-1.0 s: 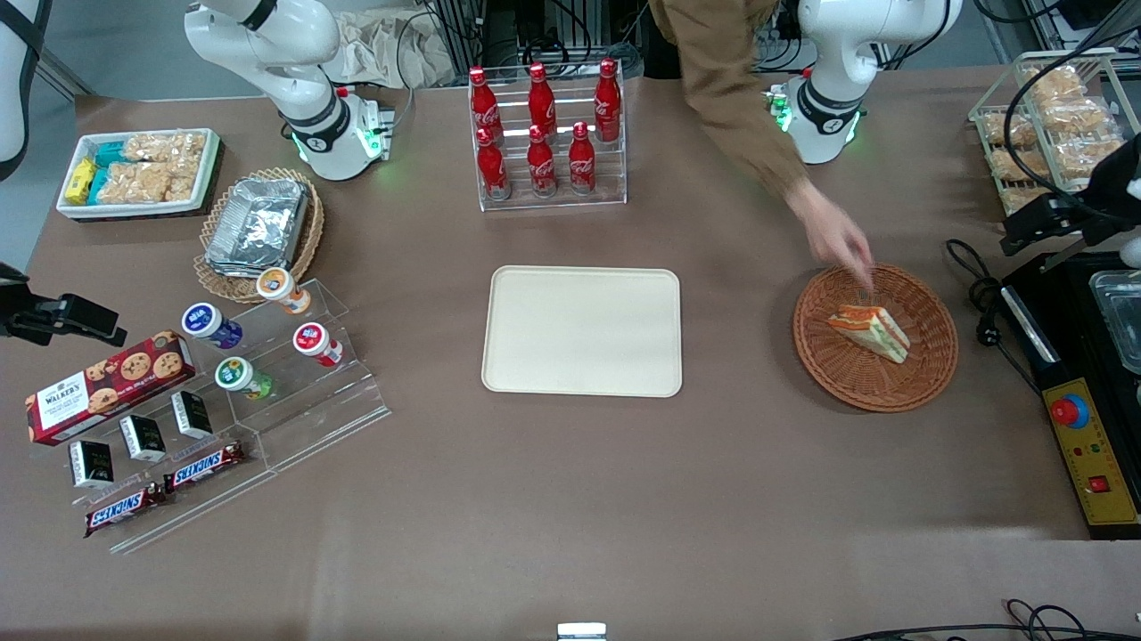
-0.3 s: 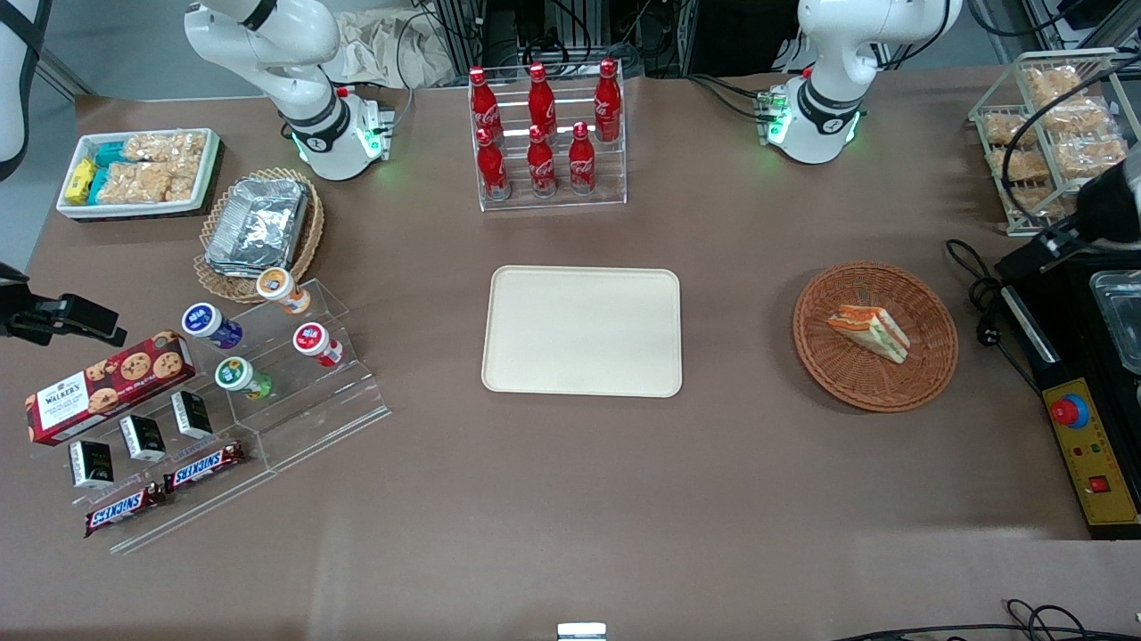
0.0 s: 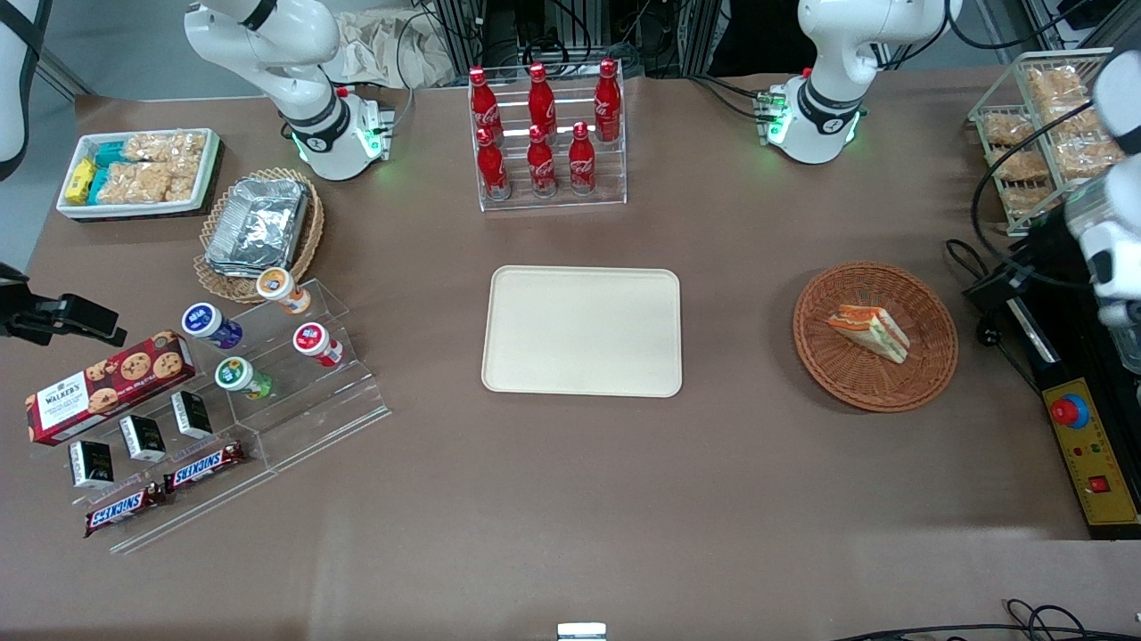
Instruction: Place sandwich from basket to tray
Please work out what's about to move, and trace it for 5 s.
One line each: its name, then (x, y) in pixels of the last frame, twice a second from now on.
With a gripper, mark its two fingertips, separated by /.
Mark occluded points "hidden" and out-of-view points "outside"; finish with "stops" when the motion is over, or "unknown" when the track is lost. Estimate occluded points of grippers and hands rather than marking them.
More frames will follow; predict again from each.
wrapped triangular sandwich: (870, 331) (870, 331) (870, 331) (871, 332) (899, 315) (969, 268) (886, 247) (760, 268) (717, 299) (673, 329) (654, 338)
gripper: (967, 301)/(1007, 259) (905, 344)/(923, 301) (874, 343)/(891, 304) (868, 340)/(876, 322) (885, 333)/(891, 323) (963, 274)/(972, 265) (871, 228)/(886, 224) (737, 234)/(751, 233) (659, 280)/(670, 280) (654, 304)/(665, 305) (642, 310)/(652, 310)

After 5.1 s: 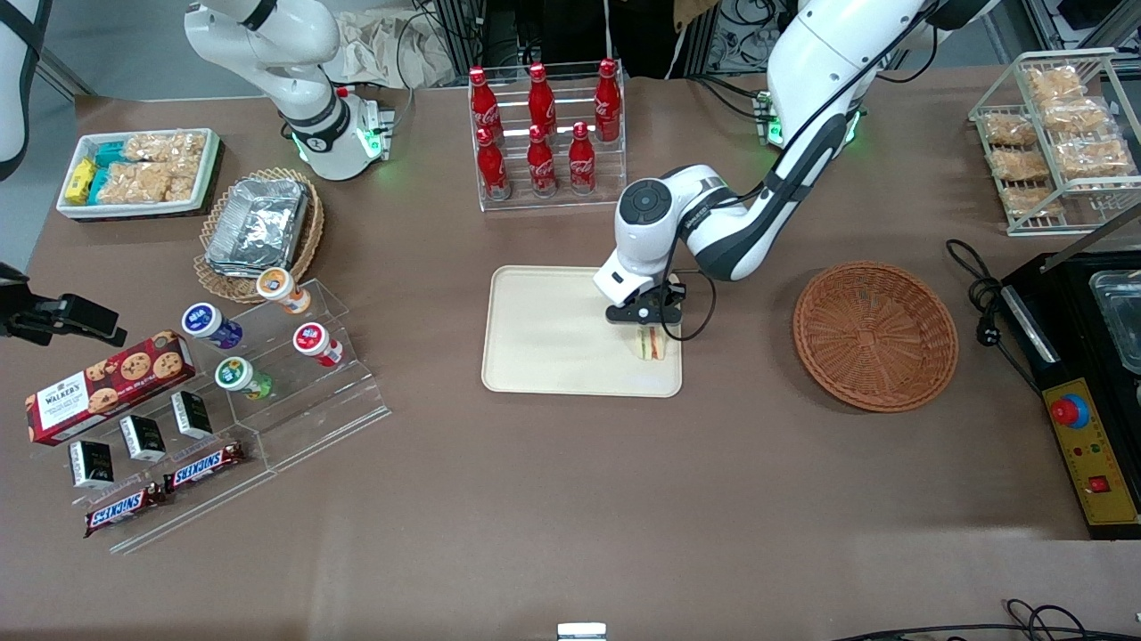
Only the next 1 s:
gripper: (641, 310)/(653, 311) (625, 315)/(668, 315) (638, 316)/(693, 301)

